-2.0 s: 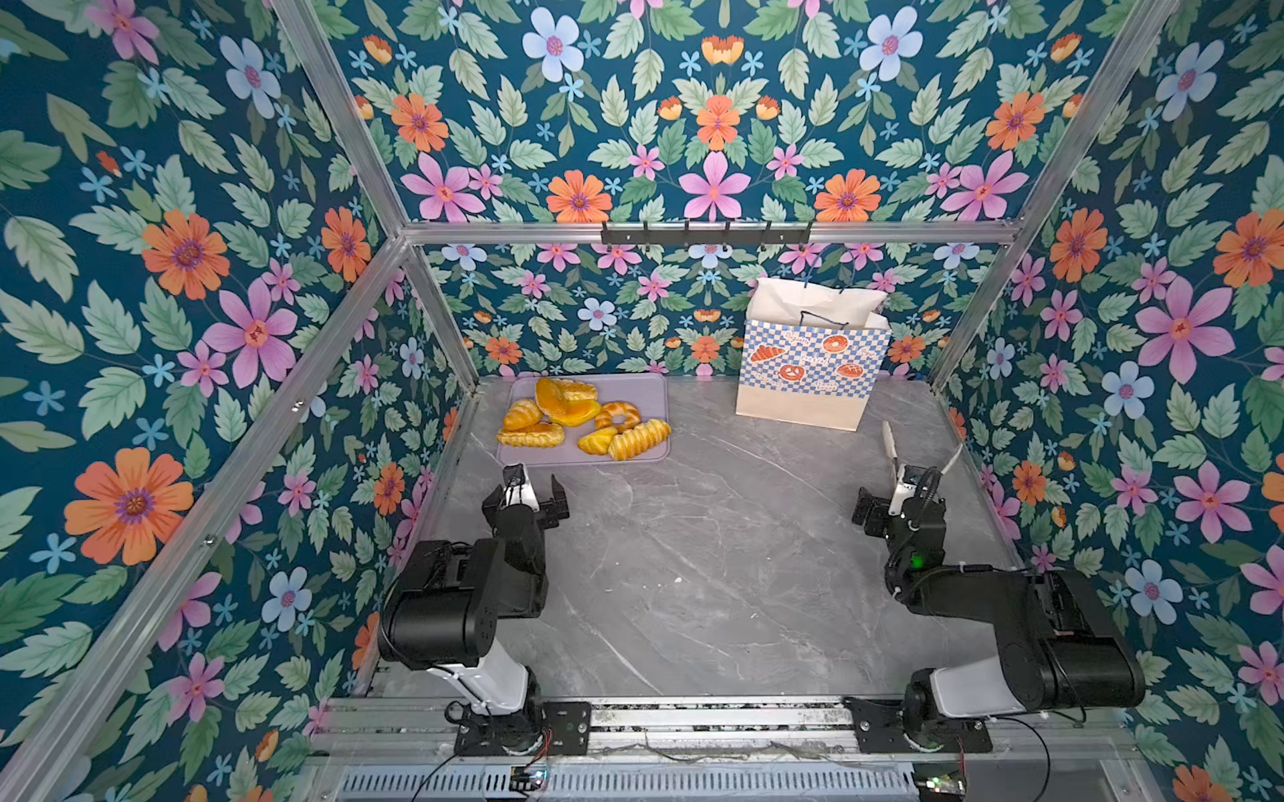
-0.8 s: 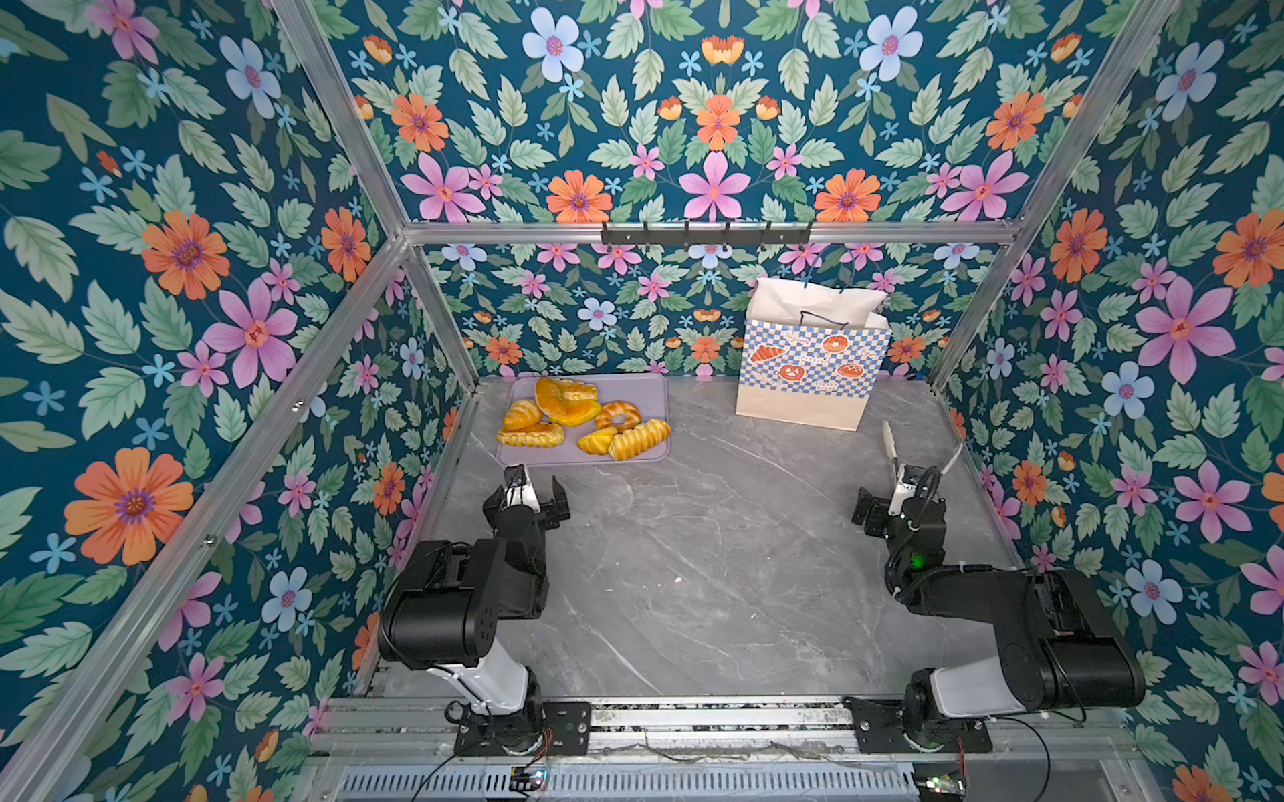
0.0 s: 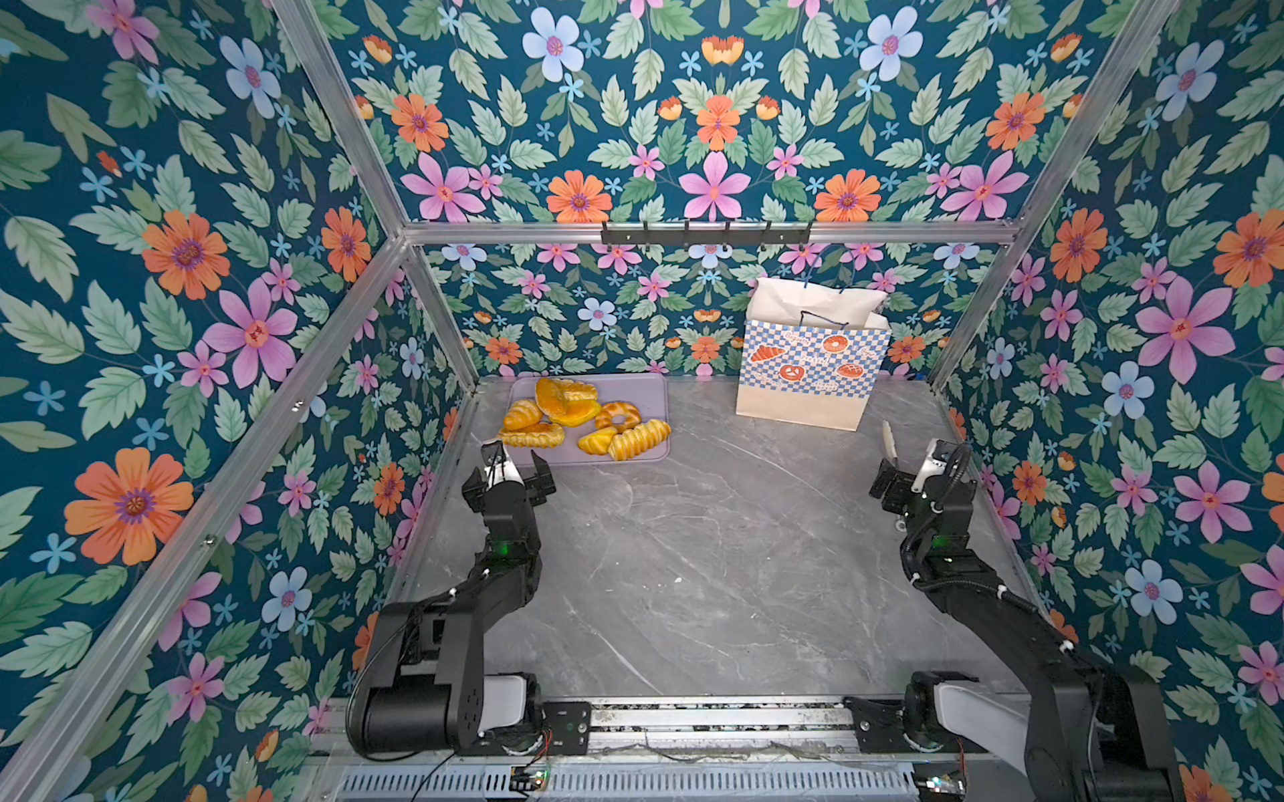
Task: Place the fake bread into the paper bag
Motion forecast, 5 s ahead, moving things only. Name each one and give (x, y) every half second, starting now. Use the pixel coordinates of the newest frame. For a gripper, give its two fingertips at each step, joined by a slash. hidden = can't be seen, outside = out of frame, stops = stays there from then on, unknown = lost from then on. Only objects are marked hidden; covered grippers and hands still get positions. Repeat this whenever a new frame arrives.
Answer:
lilac tray: (582, 419) (582, 419) (582, 419) (582, 419) (582, 419) (582, 419) (582, 419) (584, 417) (585, 415) (591, 428) (614, 456)
oval bread bun: (552, 399) (552, 399) (552, 399) (552, 399) (552, 399) (552, 399) (552, 399) (553, 397) (554, 395) (557, 411) (578, 437)
scored bread loaf: (572, 391) (572, 391) (572, 391) (572, 391) (572, 391) (572, 391) (572, 391) (573, 389) (574, 387) (577, 401) (598, 425)
flat orange pastry: (576, 413) (576, 413) (576, 413) (576, 413) (576, 413) (576, 413) (576, 413) (577, 411) (578, 409) (582, 423) (604, 450)
small croissant: (522, 415) (522, 415) (522, 415) (522, 415) (522, 415) (522, 415) (522, 415) (523, 414) (523, 413) (528, 429) (547, 455)
long braided bread: (532, 435) (532, 435) (532, 435) (532, 435) (532, 435) (532, 435) (532, 435) (533, 434) (533, 433) (538, 450) (557, 478)
ring-shaped bread: (618, 417) (618, 417) (618, 417) (618, 417) (618, 417) (618, 417) (618, 417) (619, 414) (620, 412) (624, 425) (648, 453)
wedge-shaped pastry: (596, 441) (596, 441) (596, 441) (596, 441) (596, 441) (596, 441) (596, 441) (598, 438) (600, 436) (607, 451) (628, 482)
ridged bread roll: (640, 439) (640, 439) (640, 439) (640, 439) (640, 439) (640, 439) (640, 439) (641, 436) (642, 434) (649, 447) (674, 481)
robot's left gripper: (473, 471)/(524, 454) (466, 455)/(506, 431) (472, 483)/(485, 472) (477, 482)/(484, 475) (488, 476)/(492, 469) (492, 467)/(497, 459) (497, 466)/(499, 459) (501, 459)/(503, 457) (501, 463)/(502, 461) (506, 482)/(507, 481) (520, 513)/(522, 511)
robot's right gripper: (884, 462)/(936, 477) (879, 470)/(902, 484) (775, 479)/(799, 483) (741, 500)/(768, 497) (748, 500)/(775, 498) (748, 498)/(775, 495) (750, 496)/(777, 494) (757, 496)/(785, 494) stops

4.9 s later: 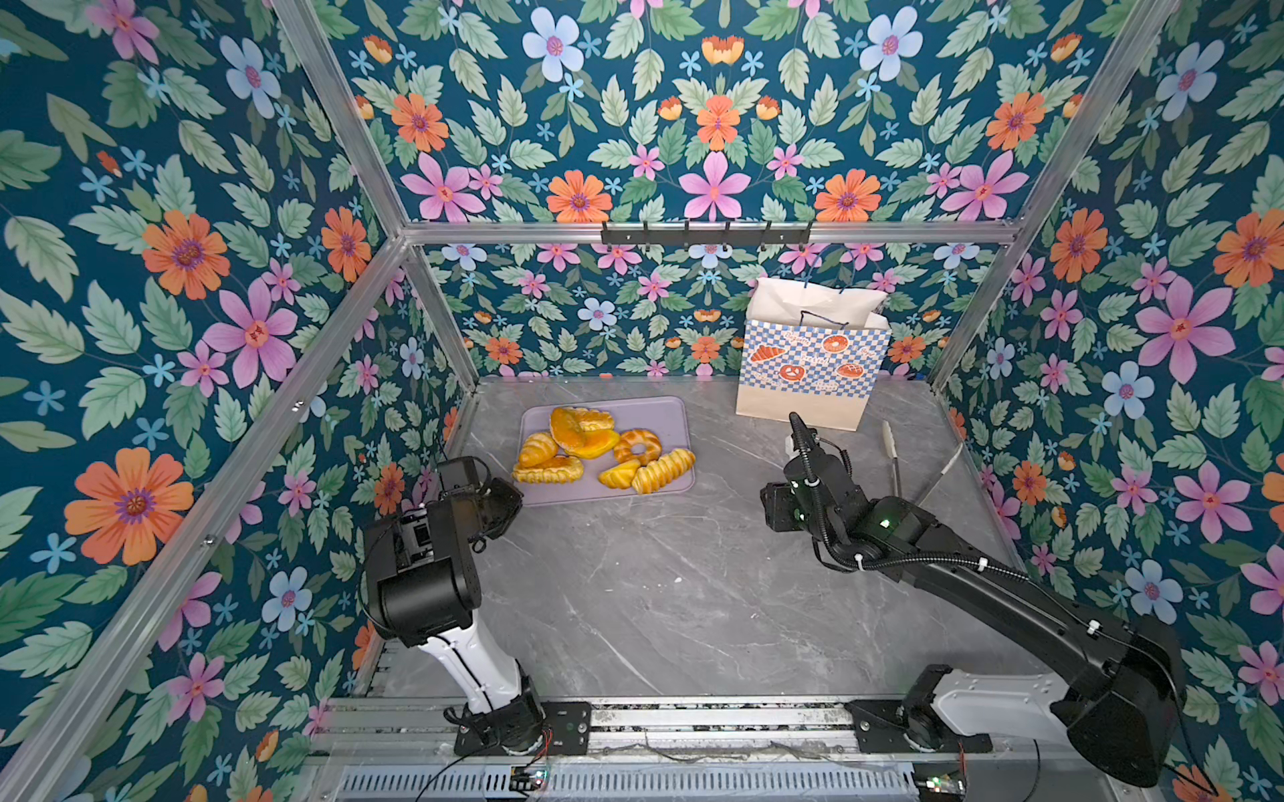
lilac tray: (604, 449) (654, 484) (696, 506) (740, 519) (774, 525) stops
oval bread bun: (568, 431) (620, 461) (661, 480) (706, 493) (740, 499) stops
scored bread loaf: (588, 419) (640, 451) (681, 470) (724, 481) (756, 487) stops
flat orange pastry: (594, 443) (644, 478) (685, 499) (730, 511) (764, 517) stops
small croissant: (538, 449) (585, 478) (626, 498) (672, 507) (706, 513) stops
long braided bread: (548, 471) (593, 503) (634, 524) (680, 535) (714, 541) stops
ring-shaped bread: (638, 445) (688, 487) (731, 510) (778, 523) (810, 531) stops
wedge-shaped pastry: (618, 473) (666, 517) (710, 541) (758, 555) (795, 565) stops
ridged bread roll: (664, 471) (714, 518) (760, 545) (810, 561) (847, 571) stops
robot's left gripper: (517, 506)/(518, 504) (555, 535)/(556, 533) (600, 557)/(601, 556) (643, 563)/(644, 562) (675, 568)/(677, 567) (669, 585)/(682, 572) (666, 506)/(692, 493) (606, 436)/(645, 421) (618, 431)/(649, 420) (607, 449)/(636, 437) (594, 469)/(625, 457)
robot's right gripper: (763, 494)/(791, 493) (793, 488)/(823, 490) (822, 495)/(856, 499) (833, 503)/(868, 507) (843, 505)/(880, 509) (841, 491)/(881, 494) (843, 396)/(885, 408) (896, 349)/(925, 370) (863, 338)/(884, 359) (861, 321)/(874, 347) (851, 318)/(860, 343)

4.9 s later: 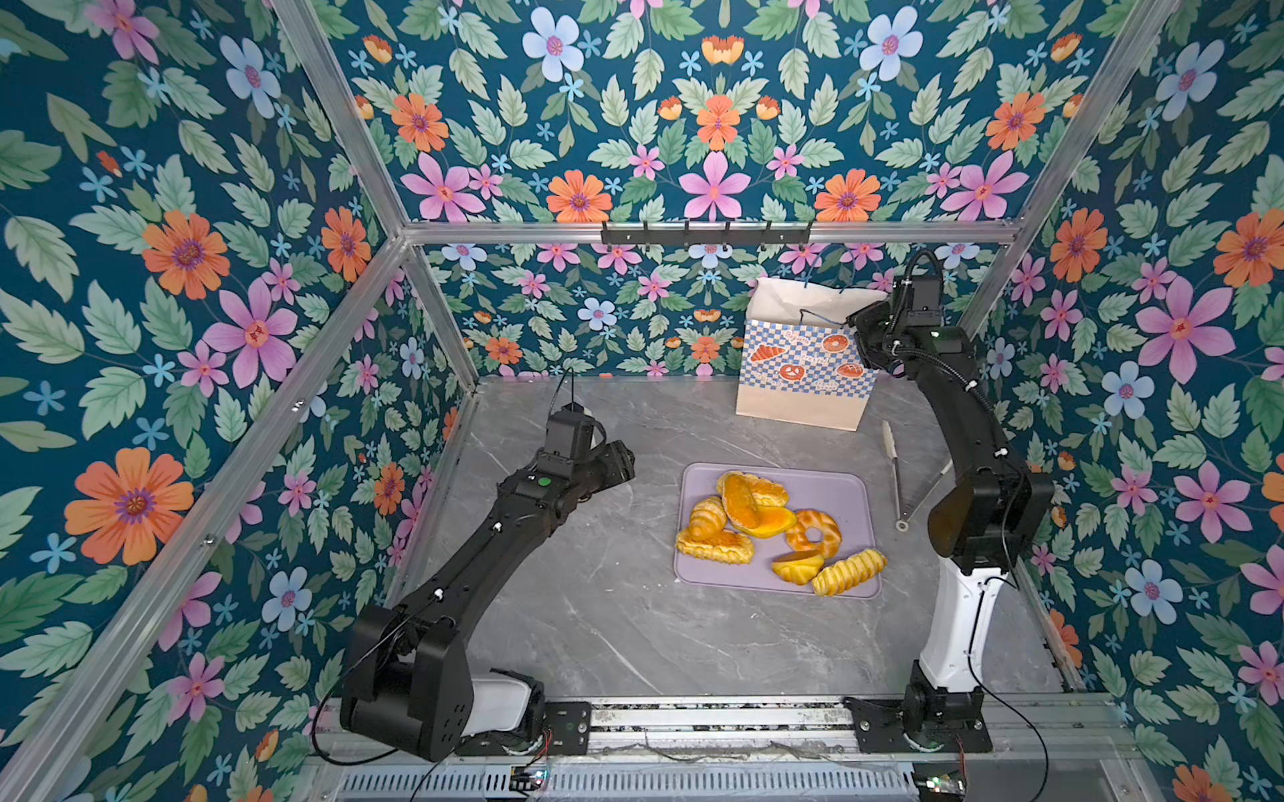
checkered paper bag: (810, 355) (810, 356) (803, 359) (768, 369) (689, 392) (604, 431) (592, 478) (598, 495) stops
robot's left gripper: (599, 467)/(629, 456) (585, 469)/(615, 455) (584, 468)/(613, 453) (578, 470)/(608, 455) (551, 474)/(584, 455) (431, 469)/(468, 437) (450, 477)/(478, 446) (471, 472)/(494, 443) (461, 481)/(493, 451) (469, 480)/(507, 455) (513, 473)/(554, 458)
robot's right gripper: (852, 316)/(862, 343) (852, 334)/(857, 349) (857, 355)/(858, 359) (838, 365)/(839, 366) (752, 359)/(753, 360) (671, 388)/(672, 389) (657, 422)/(658, 422) (641, 416)/(666, 428) (694, 388)/(742, 400) (871, 424)/(920, 452) (899, 489)/(939, 522)

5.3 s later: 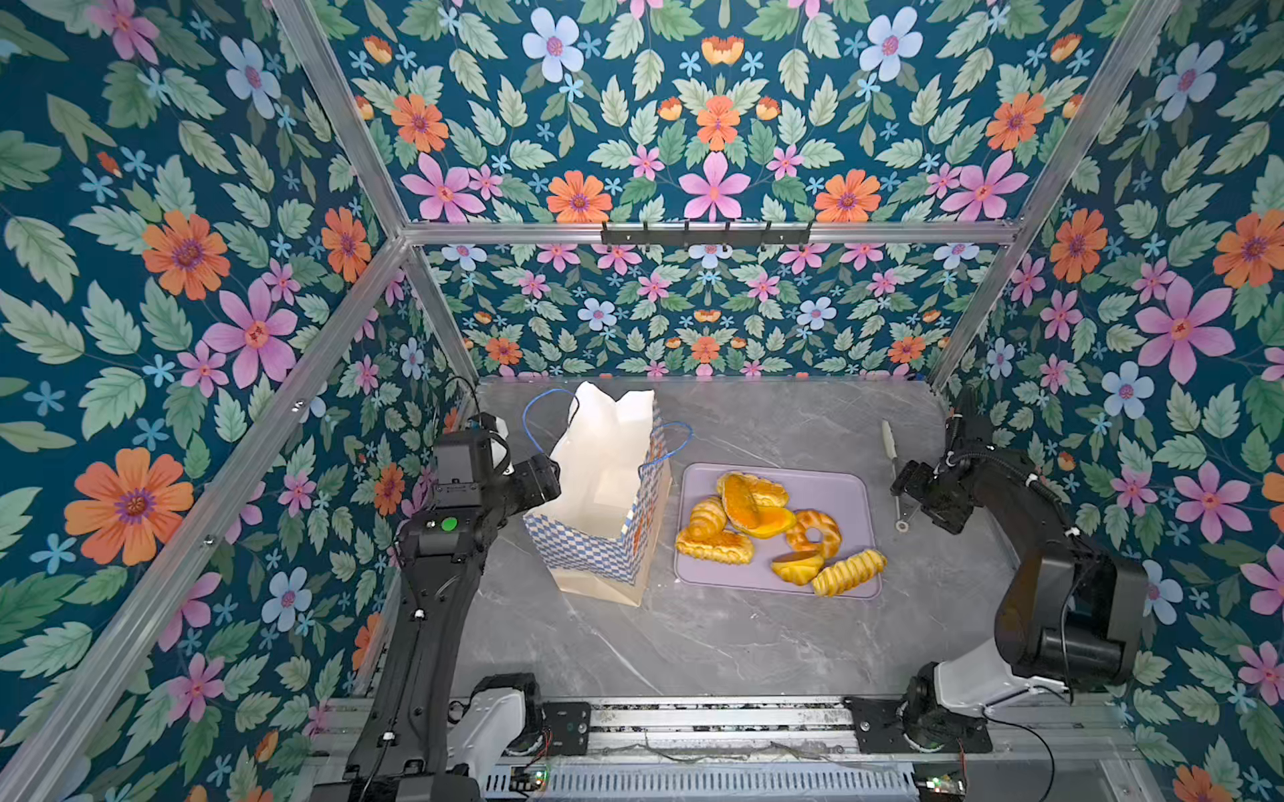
white-tipped metal tongs: (913, 477) (913, 477) (913, 477) (911, 476) (911, 475) (911, 473) (909, 469) (891, 457) (848, 447) (804, 488) (800, 501)
robot's left gripper: (515, 481)/(556, 467) (518, 484)/(558, 470) (516, 484)/(556, 469) (515, 484)/(556, 469) (513, 483)/(555, 469) (513, 484)/(555, 470) (512, 480)/(553, 465) (504, 469)/(547, 454) (486, 467)/(533, 450) (501, 477)/(545, 463) (516, 474)/(555, 462)
robot's right gripper: (896, 493)/(934, 519) (891, 495)/(928, 516) (894, 489)/(930, 507) (887, 490)/(924, 505) (891, 493)/(925, 508) (893, 489)/(926, 504) (901, 499)/(925, 509) (889, 469)/(913, 478) (828, 462)/(852, 463) (798, 517)/(822, 509) (797, 525)/(823, 518)

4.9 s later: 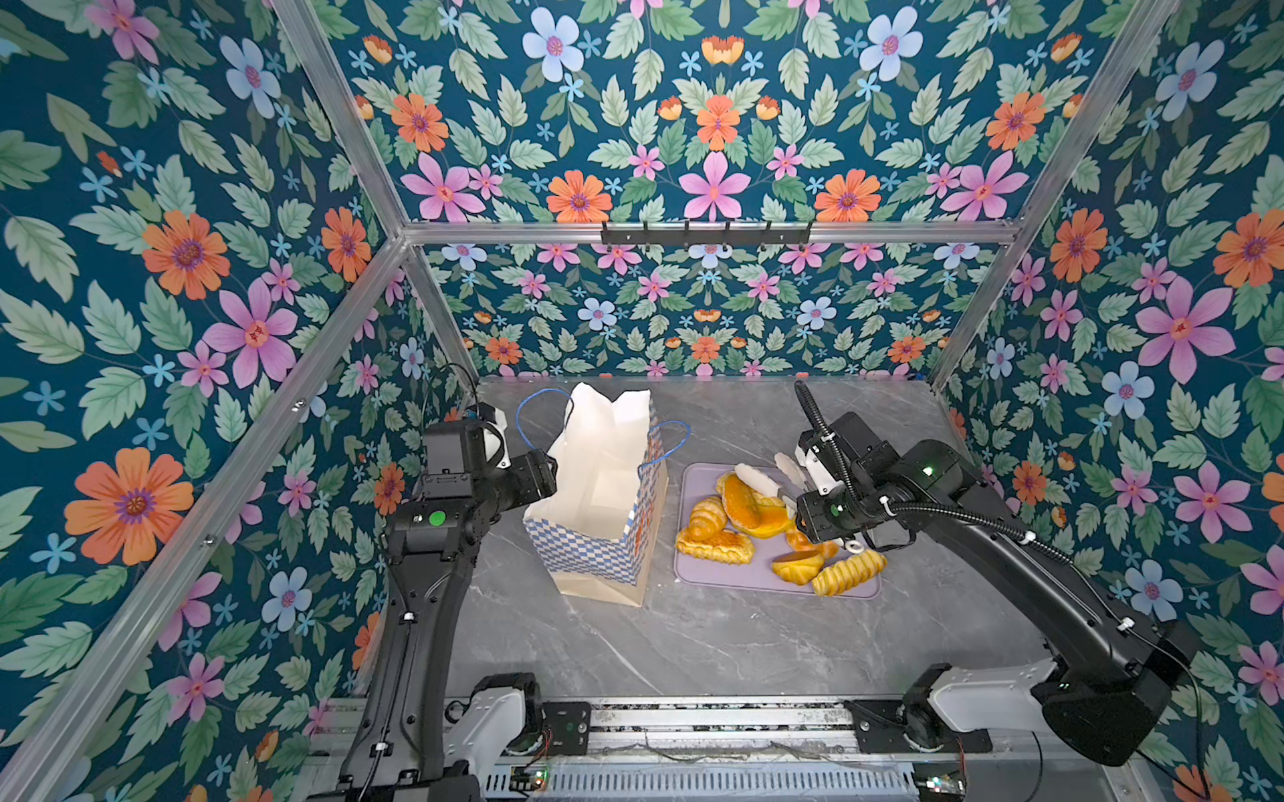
white-tipped metal tongs: (802, 501) (790, 499) (784, 499) (778, 502) (773, 506) (766, 509) (763, 508) (772, 498) (791, 474) (792, 435) (748, 409)
oval bread bun: (740, 501) (740, 501) (740, 501) (740, 501) (740, 501) (739, 501) (738, 501) (743, 488) (758, 452) (753, 406) (703, 376)
robot's left gripper: (514, 476)/(554, 464) (527, 469)/(553, 462) (529, 469)/(536, 467) (524, 471)/(526, 470) (512, 481)/(541, 471) stops
robot's right gripper: (799, 525)/(824, 518) (788, 526)/(813, 519) (782, 525)/(806, 518) (776, 527)/(800, 520) (774, 533)/(799, 526) (768, 534)/(793, 527) (768, 533)/(788, 527) (777, 528)/(793, 523) (790, 503)/(806, 499) (800, 464)/(815, 461) (749, 435)/(762, 435)

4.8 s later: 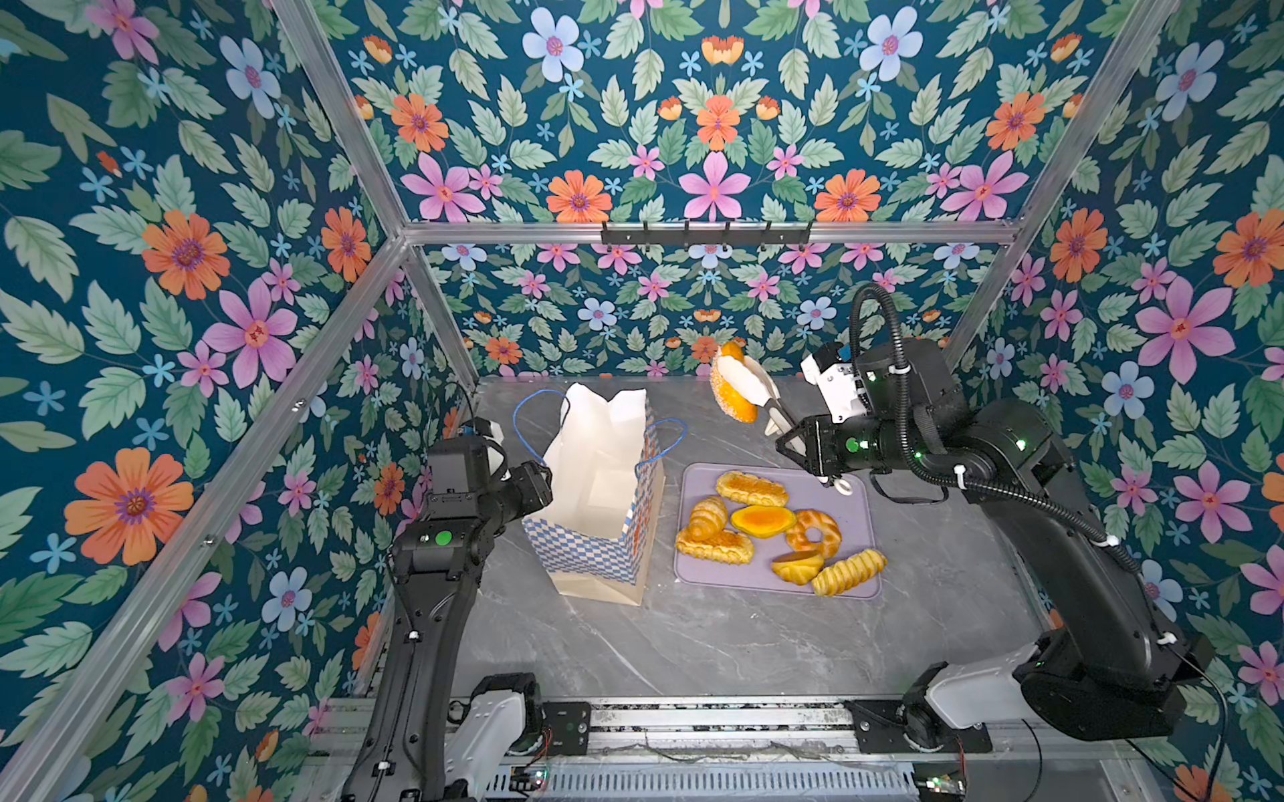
white-tipped metal tongs: (778, 415) (702, 399) (649, 422) (644, 438) (650, 447) (652, 450) (652, 450) (663, 442) (686, 427) (758, 425) (778, 477)
oval bread bun: (736, 381) (652, 369) (604, 397) (601, 417) (609, 429) (612, 432) (605, 474) (600, 519) (606, 513) (608, 511) (612, 495)
robot's right gripper: (778, 445)/(792, 443) (704, 428)/(715, 427) (648, 448)/(661, 445) (652, 467)/(665, 463) (655, 474)/(668, 470) (657, 477)/(672, 472) (653, 477)/(674, 471) (654, 473)/(675, 466) (689, 458)/(710, 451) (754, 457)/(775, 453) (771, 504)/(792, 501)

